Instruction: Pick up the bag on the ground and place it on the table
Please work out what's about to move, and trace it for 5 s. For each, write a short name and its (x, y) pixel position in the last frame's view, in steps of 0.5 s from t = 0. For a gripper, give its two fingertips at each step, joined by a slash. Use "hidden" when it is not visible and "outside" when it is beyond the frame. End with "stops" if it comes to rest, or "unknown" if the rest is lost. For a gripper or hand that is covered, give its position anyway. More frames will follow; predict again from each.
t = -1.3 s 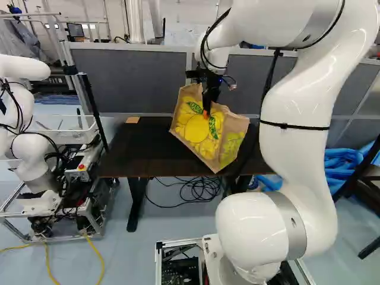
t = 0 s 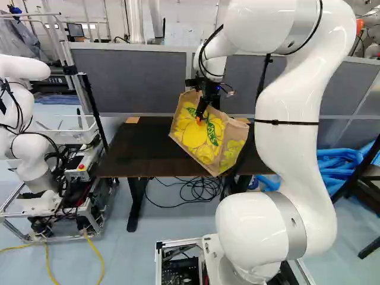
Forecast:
brown paper bag with lemon print: (208, 132) (208, 132) (208, 132) (208, 132) (208, 132) (207, 129) (205, 124) (201, 117) (198, 111) (197, 107) (196, 105)
robot's right gripper: (201, 126)/(210, 123) (197, 123)/(214, 118) (198, 118)/(216, 113) (205, 113)/(223, 109) (212, 106)/(231, 103) stops

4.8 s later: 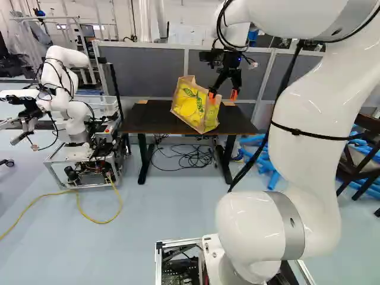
robot's right gripper: (213, 105)/(231, 101) (213, 105)/(231, 101) (212, 105)/(231, 102) (211, 108)/(230, 103) (208, 111)/(228, 106) (206, 116)/(226, 109) (203, 119)/(224, 113) (200, 122)/(223, 117) (198, 124)/(222, 120) (197, 126)/(222, 123) (197, 127)/(222, 125)

